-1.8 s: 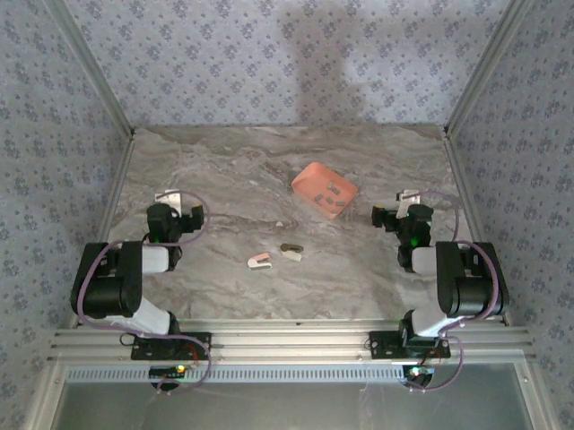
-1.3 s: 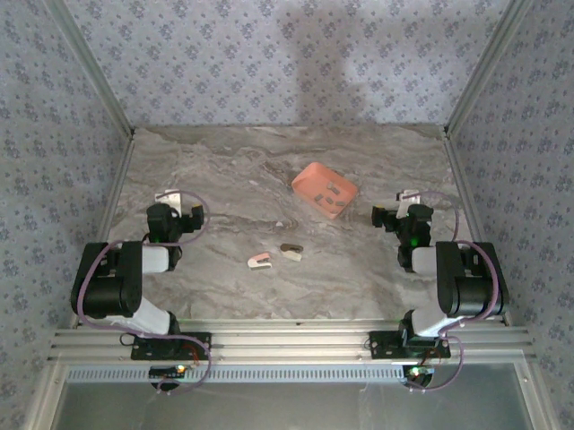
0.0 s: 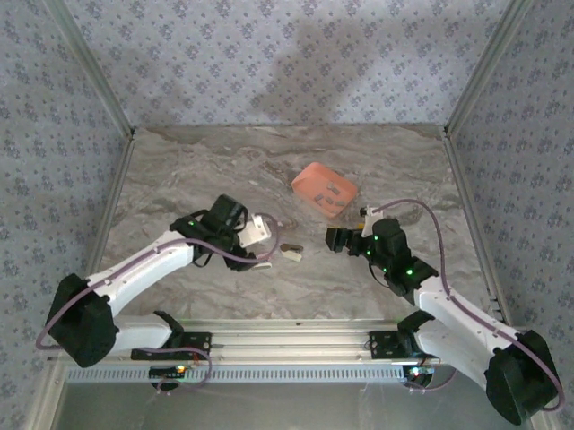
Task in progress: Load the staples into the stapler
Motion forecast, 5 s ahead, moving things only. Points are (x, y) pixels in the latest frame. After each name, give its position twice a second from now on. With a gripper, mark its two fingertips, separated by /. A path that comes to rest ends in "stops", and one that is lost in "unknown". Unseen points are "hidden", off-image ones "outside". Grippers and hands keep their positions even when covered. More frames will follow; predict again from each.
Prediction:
pink and white stapler: (259, 262) (259, 262) (259, 262) (260, 260) (262, 251) (257, 240) (265, 236) (273, 233) (277, 234) (281, 234) (285, 239)
robot's left gripper: (244, 237)/(253, 258) (248, 253)/(254, 275) (254, 257)/(258, 275) (259, 258)/(261, 268) (257, 250)/(260, 258) (260, 235)/(265, 242) (265, 232)/(271, 239) (269, 233)/(274, 240) (270, 234)/(276, 241) (267, 231)/(275, 241) (269, 235)/(280, 256)
robot's right gripper: (330, 229)/(357, 227) (326, 231)/(352, 230) (324, 232)/(350, 230) (323, 233)/(349, 231) (318, 238)/(344, 235) (305, 237)/(331, 231) (299, 230)/(318, 226) (280, 229)/(295, 226) (272, 234)/(281, 232) (272, 234)/(276, 233) (289, 239)/(292, 235)

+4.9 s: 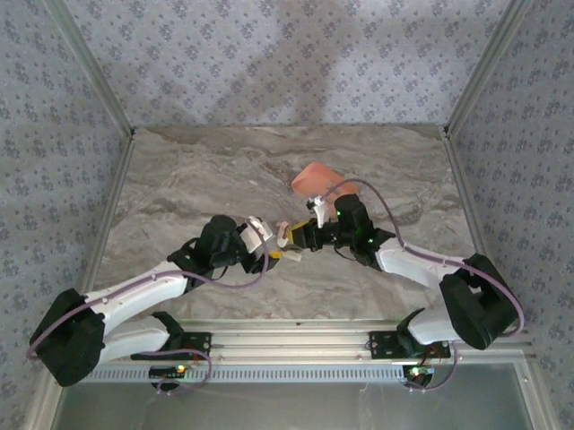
pink and white stapler: (284, 235) (288, 255) (289, 258) (289, 257) (285, 260) (281, 263) (280, 258) (295, 243) (326, 243) (340, 249) (341, 249)
robot's left gripper: (267, 234)/(279, 253) (281, 240)/(284, 259) (286, 250)/(287, 261) (281, 249)/(281, 255) (274, 249)/(274, 255) (272, 251)/(273, 256) (275, 249)/(275, 255) (273, 227)/(279, 250) (259, 222)/(276, 237) stops
robot's right gripper: (288, 234)/(291, 231) (292, 257)/(293, 252) (292, 261)/(292, 255) (300, 259)/(300, 253) (306, 262)/(309, 247) (290, 269)/(293, 247) (275, 269)/(278, 249) (283, 254)/(285, 248) (333, 237)/(339, 237) (341, 240)/(348, 240) (338, 239)/(344, 239)

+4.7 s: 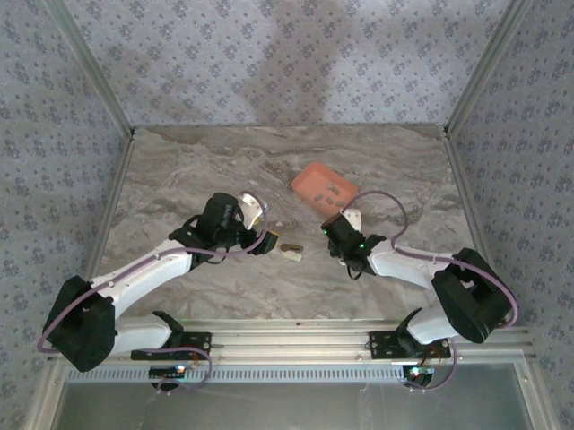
brown and cream stapler: (291, 252) (291, 252) (291, 252) (291, 252) (291, 252) (291, 252) (287, 249) (286, 243) (285, 237) stops
robot's left gripper: (259, 221)/(277, 235) (260, 223)/(277, 238) (260, 228)/(275, 245) (280, 235)/(283, 257) (288, 239)/(287, 258) (287, 249)/(286, 262) (283, 249)/(283, 259) (280, 240)/(283, 251) (278, 234)/(282, 244) (278, 230)/(283, 241) (278, 229)/(283, 240)
robot's right gripper: (340, 240)/(346, 240) (337, 241)/(344, 241) (334, 245)/(348, 245) (332, 231)/(348, 231) (331, 238)/(347, 237) (334, 240)/(349, 239) (330, 240)/(345, 238) (305, 244)/(318, 242) (293, 233)/(302, 235) (289, 231)/(295, 233) (288, 231)/(291, 232)

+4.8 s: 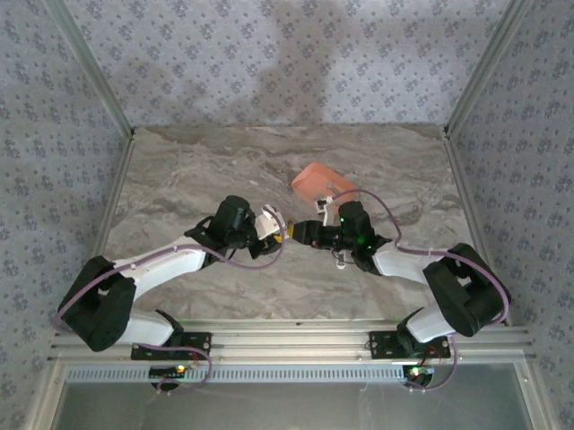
brown and cream stapler: (283, 233) (287, 243) (290, 250) (290, 249) (291, 251) (292, 252) (295, 258) (295, 260) (295, 260) (297, 254) (309, 230)
robot's left gripper: (279, 229)/(283, 240) (276, 226)/(284, 245) (279, 225)/(286, 244) (282, 227)/(288, 244) (273, 220)/(281, 235) (267, 229)/(276, 243) (280, 234)/(283, 255) (292, 248)/(290, 268) (294, 255)/(291, 272) (295, 259)/(294, 266) (304, 231)/(309, 235)
robot's right gripper: (288, 231)/(294, 233) (292, 236)/(295, 235) (296, 252)/(298, 248) (294, 248)/(295, 244) (299, 251)/(300, 247) (304, 252)/(306, 248) (306, 259)/(307, 255) (303, 262)/(304, 258) (302, 262)/(303, 258) (304, 259)/(304, 255) (339, 225)/(356, 217)

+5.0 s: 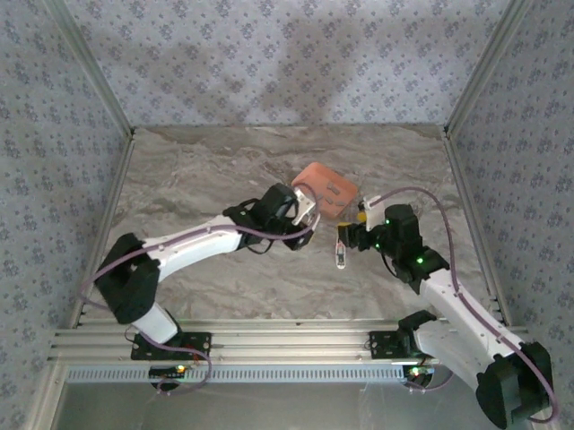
brown and cream stapler: (309, 230) (313, 239) (318, 248) stops
salmon plastic tray: (325, 190) (325, 190) (325, 190) (325, 190) (325, 190) (325, 190) (325, 190) (325, 190) (319, 188) (293, 196) (280, 207)
grey staple strip: (329, 200) (329, 200) (329, 200) (329, 200) (329, 200) (329, 200) (329, 200) (329, 200) (325, 199) (302, 204) (289, 215)
robot's left gripper: (305, 230)/(310, 234) (317, 243)/(323, 243) (315, 249)/(322, 248) (315, 251)/(327, 251) (311, 246)/(329, 245) (256, 230)/(282, 224) (223, 225)/(248, 214) (219, 224)/(243, 213) (212, 225)/(236, 213) (195, 222)/(218, 207) (192, 221)/(216, 209)
robot's right gripper: (339, 225)/(357, 217) (357, 228)/(375, 229) (359, 230)/(377, 232) (359, 231)/(377, 233) (357, 232)/(375, 234) (348, 220)/(366, 225) (342, 201)/(361, 208) (338, 200)/(353, 207) (330, 205)/(341, 207) (313, 206)/(322, 205) (297, 209)/(303, 205)

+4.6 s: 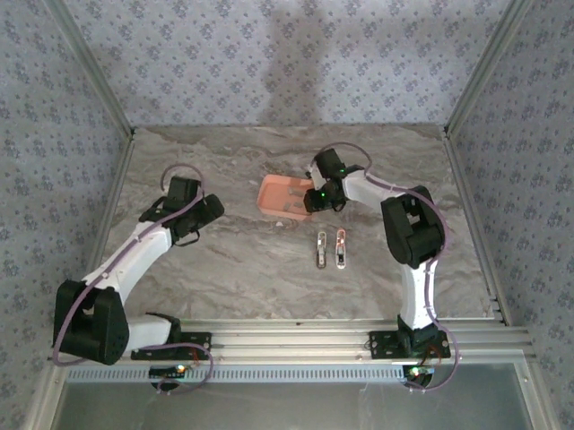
salmon plastic tray: (288, 197) (278, 209) (269, 221) (261, 231) (261, 231) (265, 233) stops
grey staple strip: (298, 205) (287, 217) (276, 229) (267, 239) (267, 239) (272, 241) stops
robot's left gripper: (193, 222)/(216, 208) (194, 221)/(218, 210) (199, 223)/(223, 213) (211, 228)/(233, 217) (226, 228)/(246, 219) (238, 235)/(256, 226) (226, 237)/(244, 226) (198, 242)/(217, 226) stops
robot's right gripper: (310, 207)/(318, 205) (293, 210)/(299, 206) (283, 214)/(285, 210) (278, 217)/(282, 206) (281, 204)/(292, 194) (284, 218)/(297, 212) (272, 224)/(284, 217) (268, 236)/(278, 228) (269, 242)/(277, 236) stops

